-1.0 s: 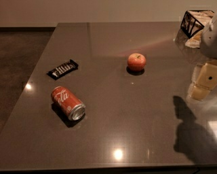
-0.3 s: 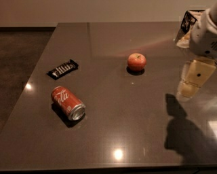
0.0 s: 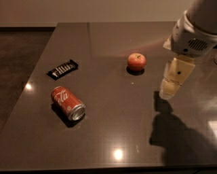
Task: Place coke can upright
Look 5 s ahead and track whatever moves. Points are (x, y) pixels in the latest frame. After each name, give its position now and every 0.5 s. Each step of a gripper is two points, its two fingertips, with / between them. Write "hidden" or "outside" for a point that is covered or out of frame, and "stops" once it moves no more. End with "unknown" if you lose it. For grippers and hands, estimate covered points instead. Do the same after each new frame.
red coke can: (68, 103) (68, 103) (68, 103) (68, 103) (68, 103) (68, 103) (68, 103) (68, 103) (72, 100) (77, 95) (83, 86)
robot gripper: (165, 98)/(164, 47) (138, 99)/(143, 50) (112, 101)/(123, 54) (88, 103)/(108, 60) (67, 109)/(97, 67) (55, 113)/(90, 74) (53, 115)/(87, 79) (52, 116)/(84, 83) (60, 110)/(79, 91) (67, 103)/(82, 86) (73, 94)/(84, 80)

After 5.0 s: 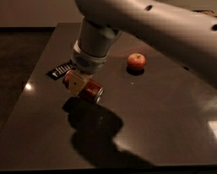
red coke can: (83, 86) (89, 78) (92, 77) (95, 79) (98, 81) (99, 84) (101, 87) (101, 89) (101, 91) stops
robot gripper: (73, 94)/(84, 80) (78, 85)/(87, 71) (82, 83)/(90, 67) (85, 83)/(94, 65) (89, 86)/(99, 66) (91, 90)/(102, 69) (92, 94)/(103, 73) (93, 96)/(104, 75) (93, 99)/(105, 77) (92, 99)/(105, 77) (89, 100)/(105, 75)

